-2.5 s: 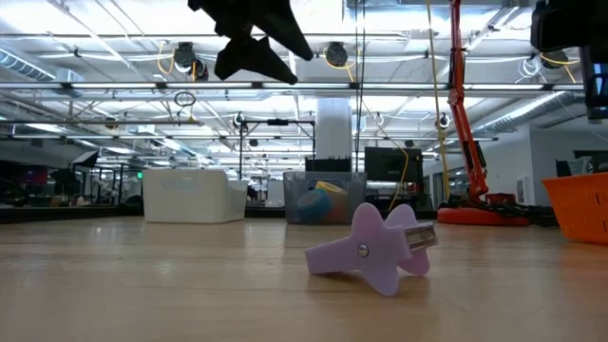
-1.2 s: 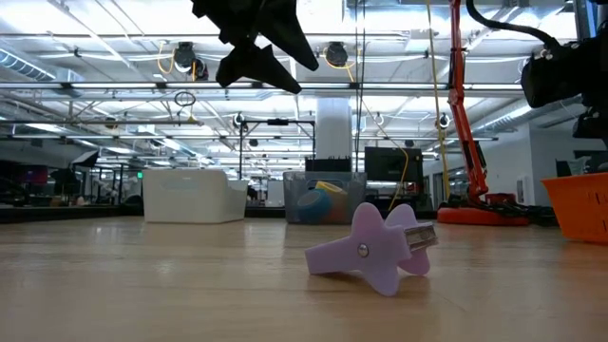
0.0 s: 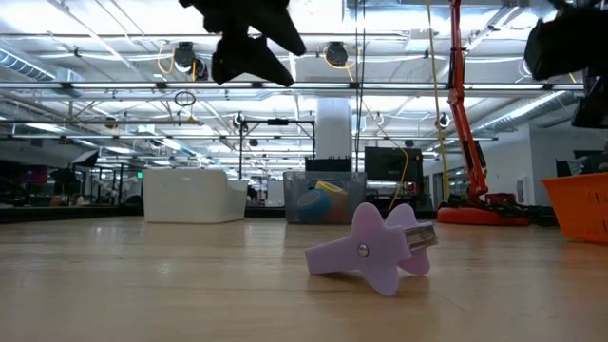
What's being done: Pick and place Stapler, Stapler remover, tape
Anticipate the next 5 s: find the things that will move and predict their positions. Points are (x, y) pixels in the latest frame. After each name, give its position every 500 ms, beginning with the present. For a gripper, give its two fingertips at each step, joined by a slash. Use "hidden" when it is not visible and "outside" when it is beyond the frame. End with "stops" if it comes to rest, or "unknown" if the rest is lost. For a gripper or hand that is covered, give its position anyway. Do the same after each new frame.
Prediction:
purple staple remover: (374, 250) (374, 250) (374, 250) (374, 250) (374, 250) (374, 250) (375, 250) (376, 250) (382, 237) (408, 171) (434, 106)
robot's left gripper: (293, 82)/(304, 53) (252, 99)/(262, 70) (240, 99)/(247, 66) (166, 66)/(157, 29) (124, 59)/(109, 28) (111, 64)/(97, 37) (110, 68)/(95, 42) stops
robot's right gripper: outside outside outside outside/(382, 29) (380, 115)/(380, 136) (398, 130)/(397, 148) (400, 189)/(399, 203) (401, 195)/(400, 209) (401, 216)/(401, 227) (398, 219)/(398, 221) (387, 163)/(387, 163)

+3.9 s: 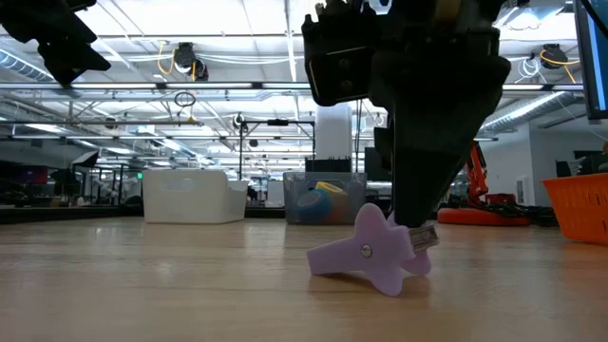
purple staple remover: (376, 250) (403, 184) (429, 119) (450, 66) hidden hidden hidden hidden hidden hidden hidden
robot's left gripper: (110, 68)/(95, 42) (109, 68)/(95, 42) (109, 69)/(95, 43) (109, 68)/(96, 42) (110, 66)/(96, 40) (112, 63)/(97, 37) (116, 53)/(100, 26) (115, 23)/outside (137, 30)/(116, 0) (143, 31)/(127, 5) (137, 40)/(126, 19)
robot's right gripper: (402, 215)/(402, 228) (394, 217)/(394, 218) (390, 199)/(391, 200) (493, 56)/(493, 57) outside outside outside (569, 63)/(569, 76) (501, 45)/(498, 55) (510, 50)/(507, 58) (519, 74)/(517, 83)

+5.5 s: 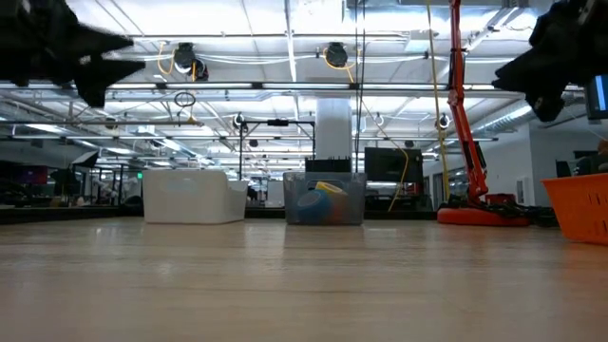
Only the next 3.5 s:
robot's left gripper: (144, 58)/(132, 38) (144, 77)/(131, 60) (145, 80)/(135, 64) stops
robot's right gripper: (498, 78)/(495, 87) (480, 125)/(478, 133) (477, 116)/(474, 123) (471, 78)/(468, 86) stops

